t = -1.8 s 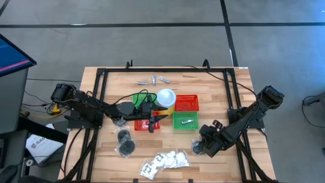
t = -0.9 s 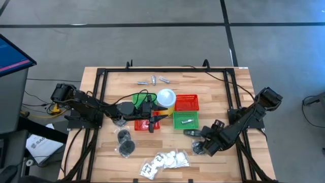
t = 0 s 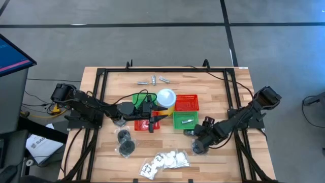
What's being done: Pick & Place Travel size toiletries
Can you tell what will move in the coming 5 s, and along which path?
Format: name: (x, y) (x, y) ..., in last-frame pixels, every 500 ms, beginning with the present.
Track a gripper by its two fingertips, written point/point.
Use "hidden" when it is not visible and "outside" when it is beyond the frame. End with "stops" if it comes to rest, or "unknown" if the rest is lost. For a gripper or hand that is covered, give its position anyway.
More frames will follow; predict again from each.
black oval case: (192, 133) (192, 133) (192, 133) (192, 133) (190, 132) (186, 129) (183, 122) (179, 114) (176, 111) (174, 110) (171, 109)
robot's left gripper: (168, 109)/(169, 115) (168, 109)/(169, 115) (168, 110)/(169, 115) (168, 110)/(169, 115) (168, 110)/(169, 115) (168, 109)/(169, 115) (168, 109)/(169, 115) (168, 107)/(168, 113) (168, 104)/(168, 112) (166, 100)/(167, 113) (167, 99)/(167, 112)
robot's right gripper: (198, 137)/(201, 128) (197, 139)/(198, 130) (197, 138)/(198, 132) (197, 139)/(198, 133) (196, 140)/(196, 134) (193, 132)/(192, 125) (192, 121)/(192, 114) (185, 116)/(185, 108) (179, 113)/(179, 105) (176, 111)/(175, 103) (175, 112)/(175, 104)

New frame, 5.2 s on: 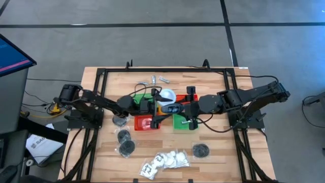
black oval case: (171, 109) (171, 109) (172, 109) (172, 109) (173, 111) (160, 100) (149, 95) (145, 94) (146, 96) (147, 98) (148, 99)
robot's left gripper: (173, 100)/(173, 113) (177, 102)/(177, 116) (178, 106)/(177, 115) (178, 106)/(178, 116) (179, 105)/(178, 114) (164, 94)/(166, 102) (149, 88)/(152, 95) (147, 88)/(151, 93) (148, 91)/(152, 96) stops
robot's right gripper: (175, 112)/(174, 104) (175, 112)/(175, 104) (176, 113)/(175, 104) (177, 112)/(177, 104) (184, 112)/(183, 103) (186, 112)/(187, 104) (188, 113)/(188, 106) stops

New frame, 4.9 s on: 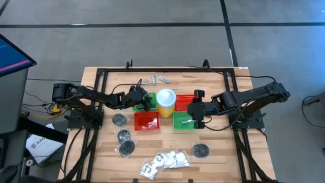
black oval case: (145, 106) (145, 106) (145, 106) (145, 106) (145, 106) (145, 106) (145, 106) (144, 101) (142, 101) (141, 102) (140, 102)
robot's left gripper: (147, 92)/(152, 98) (147, 91)/(152, 96) (145, 85)/(150, 90) (141, 79)/(146, 83) (139, 76)/(143, 80) (137, 75)/(140, 79) (138, 80)/(140, 84) (141, 81)/(143, 85) (141, 81)/(143, 85) (140, 82)/(142, 87) (140, 84)/(141, 86)

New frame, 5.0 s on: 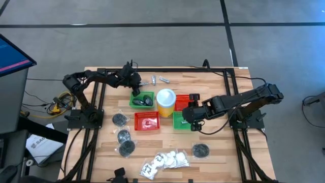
small silver tube: (143, 84) (142, 83) (140, 82) (141, 82) (144, 87) (147, 96) (153, 107) (160, 111) (163, 111) stops
robot's left gripper: (140, 84)/(141, 86) (139, 84)/(139, 85) (138, 81)/(139, 82) (140, 82)/(140, 83) (142, 87)/(142, 88) (147, 96)/(147, 98) (152, 107)/(152, 109) (160, 111)/(160, 112) (163, 111)/(163, 113) stops
robot's right gripper: (186, 115)/(186, 109) (186, 115)/(186, 109) (186, 115)/(186, 109) (184, 115)/(184, 109) (178, 115)/(178, 109) (170, 115)/(171, 109) (165, 114)/(165, 107) (164, 114)/(164, 108) (164, 114)/(164, 107) (164, 112)/(164, 111) (164, 113)/(164, 111)

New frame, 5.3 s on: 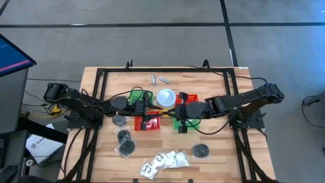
small silver tube: (165, 113) (176, 116) (181, 118) (186, 121) (185, 121) (185, 120) (186, 121) hidden hidden hidden hidden
robot's left gripper: (163, 109)/(163, 114) (163, 109)/(163, 115) (163, 109)/(163, 115) (163, 106)/(163, 112) (163, 101)/(163, 106) (163, 99)/(163, 104) (162, 98)/(163, 103) (159, 90)/(160, 95) (150, 83)/(152, 87) (146, 77)/(149, 80) (147, 77)/(150, 78)
robot's right gripper: (168, 114)/(168, 112) (177, 117)/(178, 116) (184, 119)/(184, 118) (187, 121)/(187, 120) (186, 119)/(187, 118) (186, 117)/(186, 115) (184, 119)/(185, 116) (183, 119)/(185, 114) (182, 117)/(183, 112) stops

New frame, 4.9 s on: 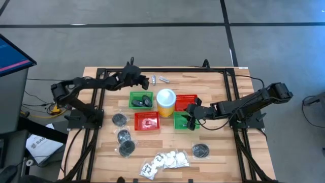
small silver tube: (154, 80) (154, 80) (154, 80) (154, 80) (154, 80) (154, 80) (154, 80) (154, 80) (155, 79) (154, 77) (151, 68)
robot's left gripper: (146, 77)/(149, 78) (150, 76)/(152, 77) (150, 79)/(153, 80) (151, 80)/(154, 81) (152, 80)/(155, 81) (152, 81)/(155, 82) (152, 81)/(155, 82) (152, 83)/(155, 85) (152, 83)/(153, 84) (150, 80)/(151, 80) (149, 72)/(150, 73)

